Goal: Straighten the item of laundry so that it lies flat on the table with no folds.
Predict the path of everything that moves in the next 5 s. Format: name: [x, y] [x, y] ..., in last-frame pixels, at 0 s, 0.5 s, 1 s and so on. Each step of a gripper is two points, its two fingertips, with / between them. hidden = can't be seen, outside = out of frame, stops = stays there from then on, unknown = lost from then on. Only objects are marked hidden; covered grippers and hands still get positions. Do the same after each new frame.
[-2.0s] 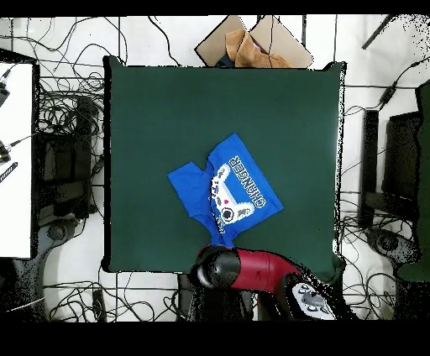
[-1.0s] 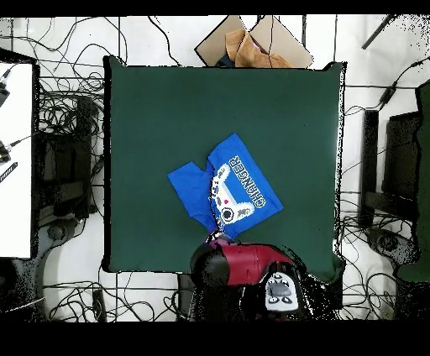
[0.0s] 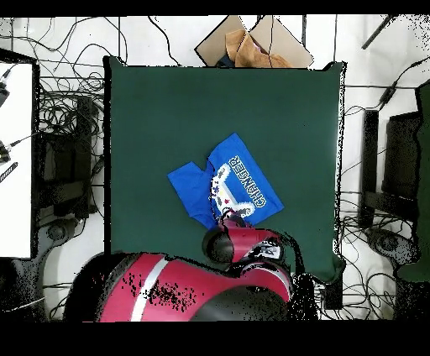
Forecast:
blue printed T-shirt: [227, 193] [229, 192] [233, 190] [243, 190] [250, 191] [249, 190] [248, 189] stops
gripper: [239, 215]/[248, 222] [242, 214]/[250, 222] [256, 208]/[264, 216] [271, 201]/[280, 208] [284, 201]/[292, 209] [281, 202]/[288, 211] [264, 194]/[270, 204] [251, 188]/[258, 198] [242, 187]/[250, 196] [232, 184]/[240, 193] [224, 177]/[233, 186]

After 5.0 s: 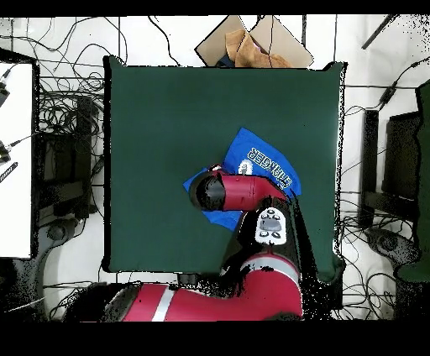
blue printed T-shirt: [246, 188] [246, 188] [246, 188] [247, 187] [247, 187] [247, 186] [247, 185] [247, 181] [246, 177] stops
gripper: [225, 174]/[234, 182] [247, 159]/[255, 167] [258, 155]/[267, 162] [258, 154]/[266, 161] [257, 153]/[266, 160] [256, 152]/[266, 158] [256, 150]/[266, 155] [254, 143]/[265, 146] [250, 135]/[261, 137] stops

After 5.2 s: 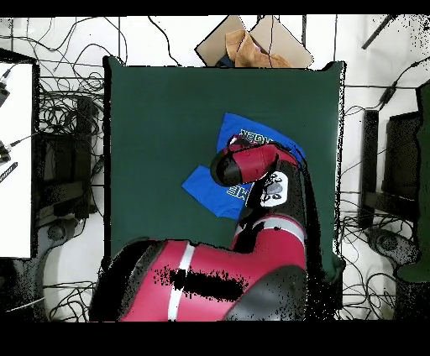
gripper: [246, 138]/[257, 143] [238, 151]/[248, 156] [231, 157]/[241, 163] [225, 166]/[235, 171] [220, 184]/[230, 189] [215, 198]/[225, 203] [215, 198]/[225, 203] [215, 198]/[224, 204] [214, 198]/[221, 207] stops

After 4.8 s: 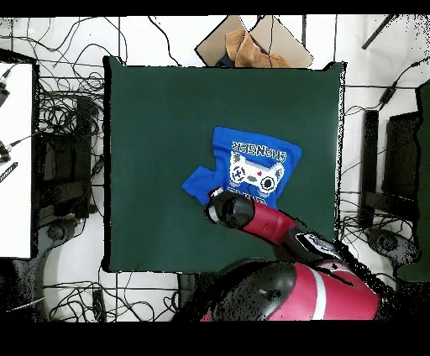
blue printed T-shirt: [245, 179] [245, 179] [244, 179] [238, 181] [223, 188] [193, 198] [172, 206] [166, 210] stops
gripper: [213, 198]/[218, 208] [213, 197]/[217, 207] [210, 196]/[213, 207] [197, 194]/[199, 205] [164, 196]/[166, 207] [131, 215]/[134, 226] [113, 229]/[118, 240] [118, 235]/[125, 243] [152, 221]/[161, 228] [189, 191]/[197, 200] [213, 175]/[219, 185]

